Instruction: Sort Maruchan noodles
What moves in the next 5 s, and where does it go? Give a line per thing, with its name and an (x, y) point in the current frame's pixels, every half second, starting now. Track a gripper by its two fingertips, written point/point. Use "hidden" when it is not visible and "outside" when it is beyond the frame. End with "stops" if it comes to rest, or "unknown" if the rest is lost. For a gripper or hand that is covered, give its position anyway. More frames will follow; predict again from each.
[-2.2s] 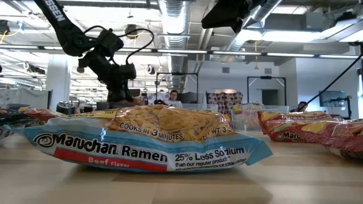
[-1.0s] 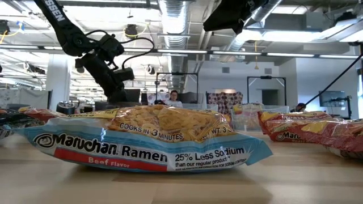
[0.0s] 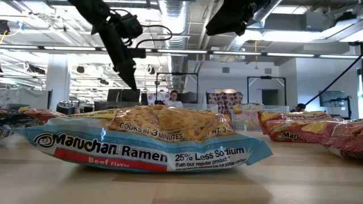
red ramen packet: (351, 138) (351, 138) (351, 138) (351, 138) (351, 138) (351, 138) (351, 138) (351, 138) (353, 141) (350, 138) (331, 119)
robot's left gripper: (134, 88)/(135, 89) (136, 70)/(136, 67) (132, 49)/(130, 44) (130, 48)/(127, 43) (130, 49)/(128, 45) (130, 49)/(128, 45) (130, 49)/(128, 44) (130, 49)/(128, 45) (130, 50)/(128, 46) stops
robot's right gripper: (205, 27)/(206, 33) (211, 41)/(211, 49) (204, 84)/(204, 87) (247, 90)/(245, 96) (332, 86)/(317, 97) (356, 84)/(335, 97) (362, 115)/(339, 121) outside/(344, 126) outside/(354, 146) (357, 144)/(355, 144) (318, 106)/(318, 106)

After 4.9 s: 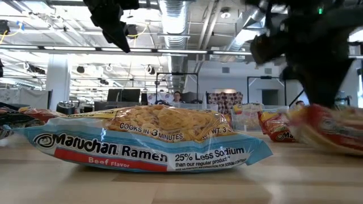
red ramen packet: (337, 129) (309, 76) (245, 72) (206, 65) (200, 58) (201, 51) (197, 67) (195, 90) (197, 100) (199, 106) (201, 109)
robot's right gripper: (327, 117)/(327, 117) (275, 69)/(275, 69) (223, 59)/(223, 59) (199, 55)/(199, 55) (198, 50)/(198, 50) (201, 41)/(202, 41) (196, 58)/(196, 58) (194, 84)/(194, 84) (195, 98)/(195, 98) (198, 99)/(197, 95) (197, 93)/(196, 88)

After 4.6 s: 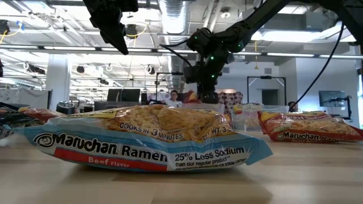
red ramen packet: (200, 108) (202, 109) (203, 109) (203, 108) (204, 108) (206, 110) (206, 111) (208, 113) (211, 114) stops
clear plastic bin: (202, 117) (203, 117) (204, 117) (204, 117) (205, 117) (209, 117) (210, 117) (213, 117) (217, 117) (219, 117) (220, 117)
robot's right gripper: (199, 98)/(198, 94) (198, 94)/(197, 90) (194, 103)/(194, 100) (203, 111)/(203, 108) (207, 108)/(208, 105) (204, 107)/(204, 104) (188, 103)/(189, 101) (188, 109)/(190, 107) (197, 113)/(199, 111) (201, 115)/(202, 114) (207, 117)/(209, 115)

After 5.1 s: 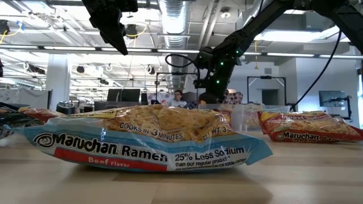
red ramen packet: (213, 116) (211, 116) (210, 115) (208, 115) (206, 114) stops
clear plastic bin: (221, 117) (220, 117) (216, 117) (210, 117) (205, 116) stops
robot's right gripper: (206, 117)/(208, 116) (202, 118)/(204, 116) (195, 116)/(197, 115) (188, 114)/(190, 113) (180, 111)/(181, 111) (182, 114)/(182, 114) (198, 104)/(198, 104) (226, 85)/(225, 87) (228, 98)/(226, 100) (223, 104)/(222, 105) (217, 104)/(217, 105)

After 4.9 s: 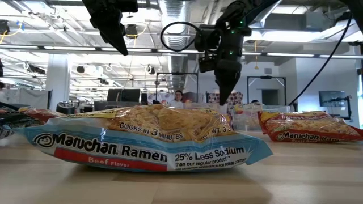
robot's left gripper: (126, 54)/(125, 51) (126, 54)/(125, 51) (126, 54)/(125, 51) (126, 54)/(125, 51) (118, 58)/(117, 54) (94, 62)/(92, 58) (92, 63)/(90, 58) (100, 62)/(98, 58) (103, 61)/(102, 57) stops
robot's right gripper: (220, 105)/(220, 106) (217, 105)/(217, 105) (223, 97)/(223, 98) (241, 91)/(239, 92) (250, 86)/(247, 88) (245, 79)/(239, 85) (201, 54)/(194, 68) (186, 68)/(178, 82) (184, 88)/(174, 102) (182, 93)/(172, 106) (172, 116)/(164, 126)

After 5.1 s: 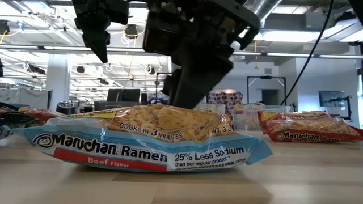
blue ramen packet: (145, 139) (146, 140) (143, 133) (182, 131) (202, 93) (216, 75) (232, 71) (244, 72) (254, 76) (258, 89) (257, 100)
robot's right gripper: (176, 115)/(167, 127) (183, 127)/(175, 141) (180, 134)/(179, 135) (195, 119)/(195, 119) (209, 70)/(209, 71) (223, 53)/(222, 53) (235, 57)/(235, 57) (245, 58)/(245, 58) (256, 65)/(255, 65) (258, 79)/(258, 79) (256, 92)/(256, 92)

